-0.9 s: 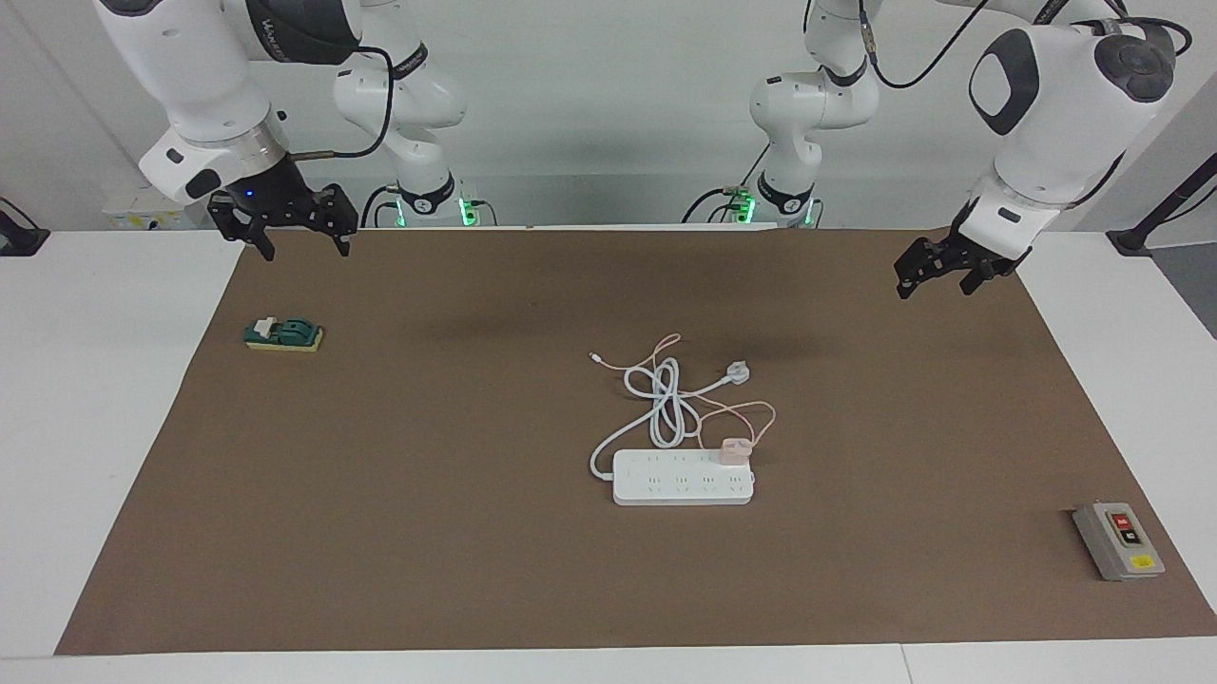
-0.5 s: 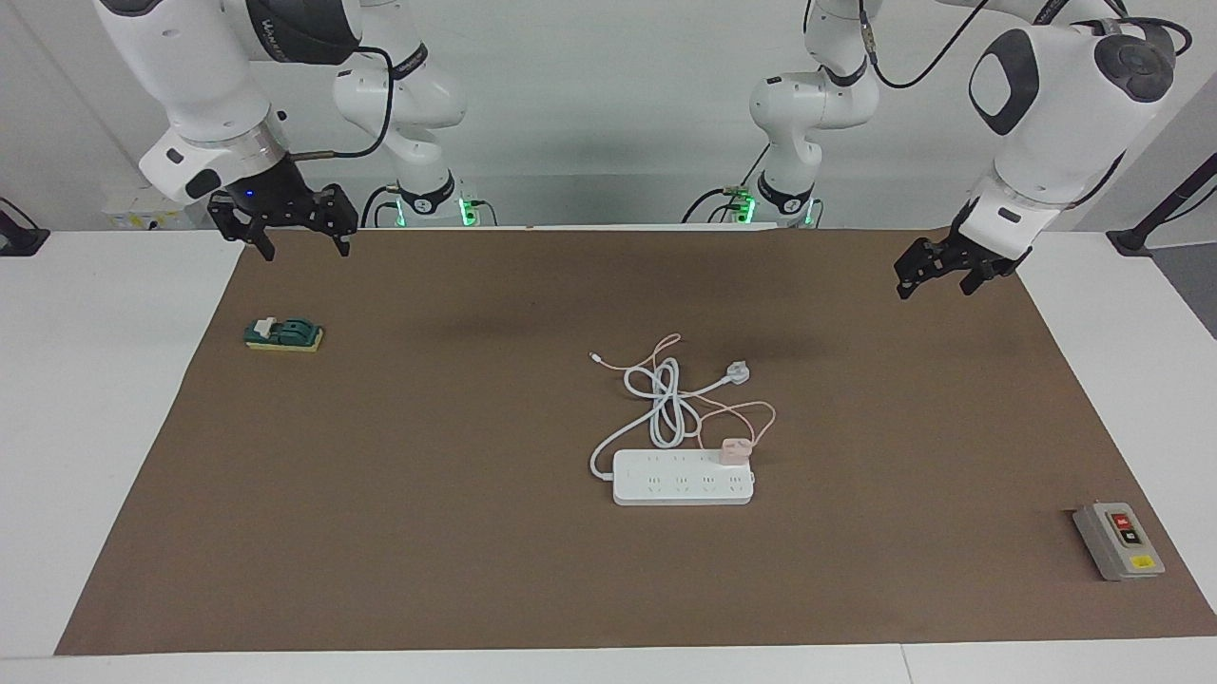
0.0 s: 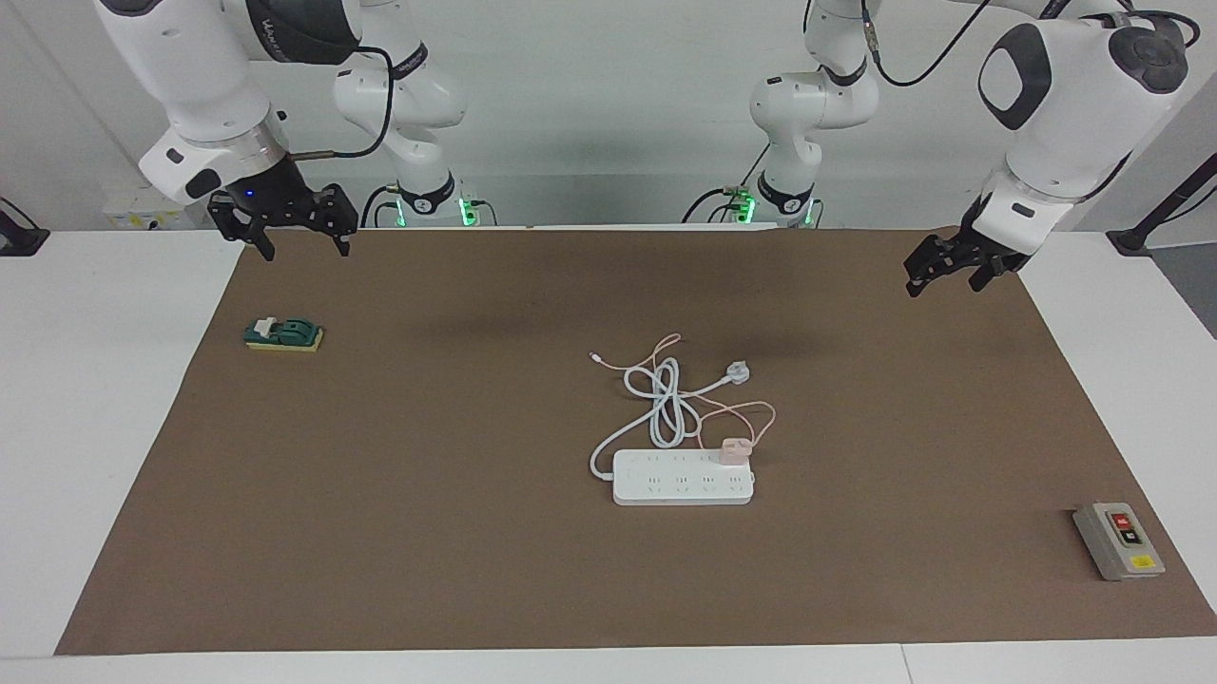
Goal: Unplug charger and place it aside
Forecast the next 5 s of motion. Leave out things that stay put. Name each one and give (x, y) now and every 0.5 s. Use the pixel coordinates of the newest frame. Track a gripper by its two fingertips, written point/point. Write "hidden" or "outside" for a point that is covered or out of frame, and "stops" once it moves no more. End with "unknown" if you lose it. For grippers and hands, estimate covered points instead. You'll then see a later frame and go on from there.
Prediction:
pink charger with cable: (736, 450) (736, 450) (736, 450) (736, 450) (736, 450) (736, 450) (736, 450) (736, 450) (747, 442) (813, 407) (865, 404)
robot's left gripper: (920, 294)/(974, 283) (853, 376)/(868, 331) (774, 457)/(770, 402) (762, 490)/(751, 437) (749, 483)/(741, 432) (736, 471)/(732, 429) (735, 463)/(734, 447) (736, 462)/(734, 447) (756, 452)/(754, 436) (867, 390)/(865, 374) (962, 356)/(964, 341)
robot's right gripper: (274, 256)/(343, 251) (332, 275)/(390, 280) (524, 349)/(554, 384) (606, 414)/(620, 463) (639, 454)/(648, 506) (642, 455)/(651, 508) (641, 452)/(650, 504) (643, 449)/(654, 501) (633, 450)/(645, 502) stops

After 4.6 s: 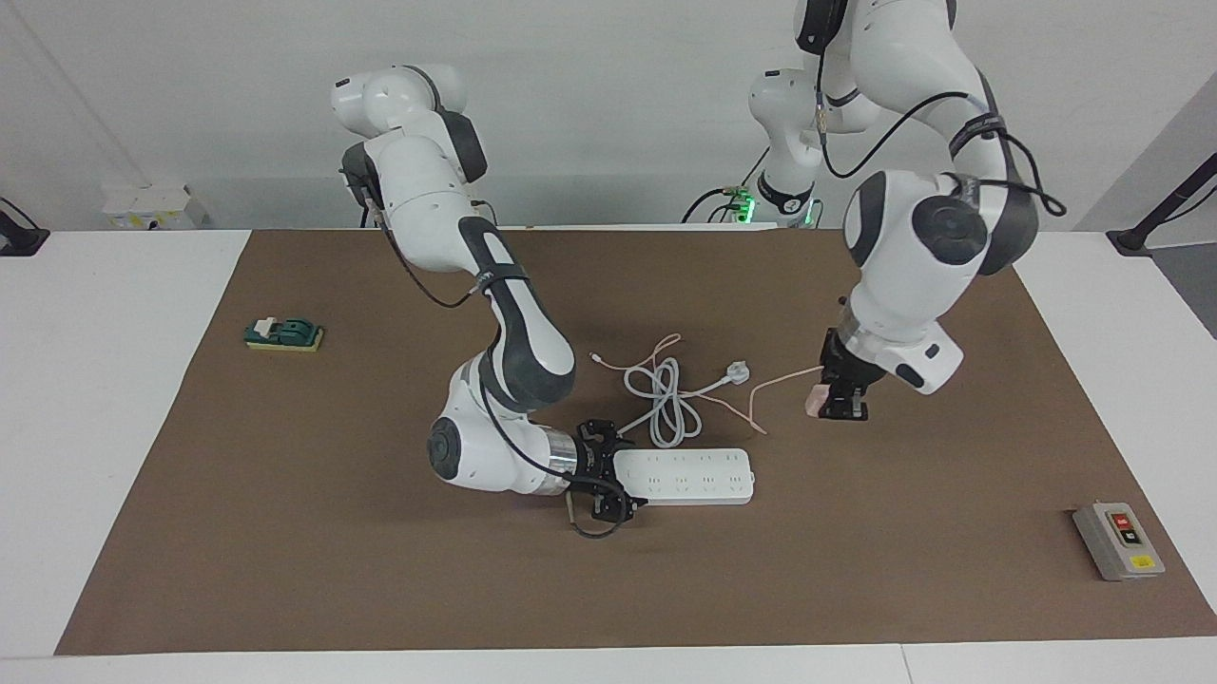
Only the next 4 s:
pink charger with cable: (823, 401) (871, 405) (919, 409) (958, 412) stops
robot's left gripper: (884, 382)/(882, 365) (964, 353)/(966, 338) (973, 352)/(978, 339) (972, 355)/(989, 323) (993, 332)/(1021, 301) (959, 276)/(1011, 265) (914, 255)/(972, 251) (910, 259)/(968, 256) (906, 262)/(966, 261)
robot's right gripper: (631, 449)/(643, 501) (632, 449)/(644, 501) (601, 446)/(613, 501) (508, 417)/(535, 465) (361, 387)/(425, 401) (259, 316)/(336, 309) (254, 268)/(326, 263) (242, 268)/(314, 264) (255, 251)/(324, 248)

